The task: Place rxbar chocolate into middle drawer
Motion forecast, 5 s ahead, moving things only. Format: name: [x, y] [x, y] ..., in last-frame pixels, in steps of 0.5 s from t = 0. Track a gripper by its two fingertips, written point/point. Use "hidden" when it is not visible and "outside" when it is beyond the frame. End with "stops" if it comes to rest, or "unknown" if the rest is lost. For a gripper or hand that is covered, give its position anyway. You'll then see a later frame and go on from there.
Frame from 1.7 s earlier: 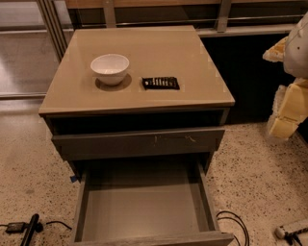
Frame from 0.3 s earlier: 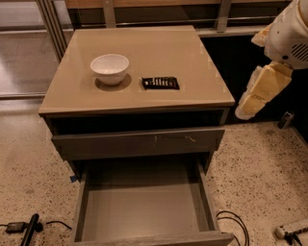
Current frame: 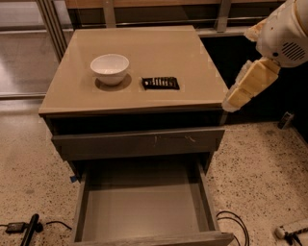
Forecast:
robot gripper with yellow fingers: [227, 107]/[245, 34] [225, 102]/[238, 34] [213, 100]/[221, 38] [202, 99]/[205, 43] [201, 99]/[204, 42] [188, 99]/[188, 47] [174, 99]/[172, 51] [165, 99]/[161, 55] [165, 99]/[161, 57] [162, 98]/[160, 56] [161, 96]/[159, 58]

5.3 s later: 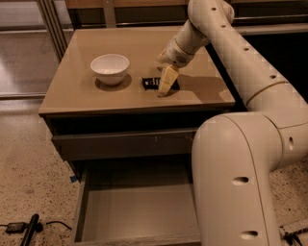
black rxbar chocolate bar: [161, 83] [161, 83] [161, 83] [161, 83] [161, 82] [161, 81] [161, 80] [167, 74] [173, 79] [180, 89] [186, 100]
robot gripper with yellow fingers: [161, 95]/[158, 60] [159, 92]/[156, 71] [158, 90]/[155, 76] [157, 89]/[155, 76] [157, 87]/[155, 76] [158, 86]/[156, 75] [158, 85]/[156, 74] [165, 79]/[162, 69] [171, 84]/[168, 73] [177, 96]/[175, 81] [182, 107]/[181, 90]

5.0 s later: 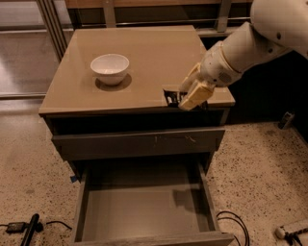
black rxbar chocolate bar: [186, 100] [182, 112] [179, 124] [170, 140] [162, 153] [157, 156] [154, 160] [150, 173] [148, 181] [147, 187] [148, 187]
robot gripper with yellow fingers: [182, 107]/[181, 90] [179, 118]/[178, 102] [176, 129]/[175, 113] [167, 147]/[167, 130] [157, 161]/[159, 143] [152, 163]/[156, 147] [149, 167]/[153, 151] [145, 177]/[149, 162] [143, 185]/[147, 171] [142, 191]/[147, 178] [143, 191]/[148, 178]

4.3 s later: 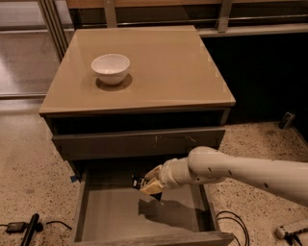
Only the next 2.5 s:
black rxbar chocolate bar: [147, 187] [148, 187] [149, 188] [150, 189] [150, 192] [150, 195]
robot gripper with yellow fingers: [142, 190]/[146, 177] [143, 191]/[148, 178] [144, 192]/[149, 179] [145, 194]/[150, 180] [145, 196]/[149, 184] [145, 199]/[149, 187]

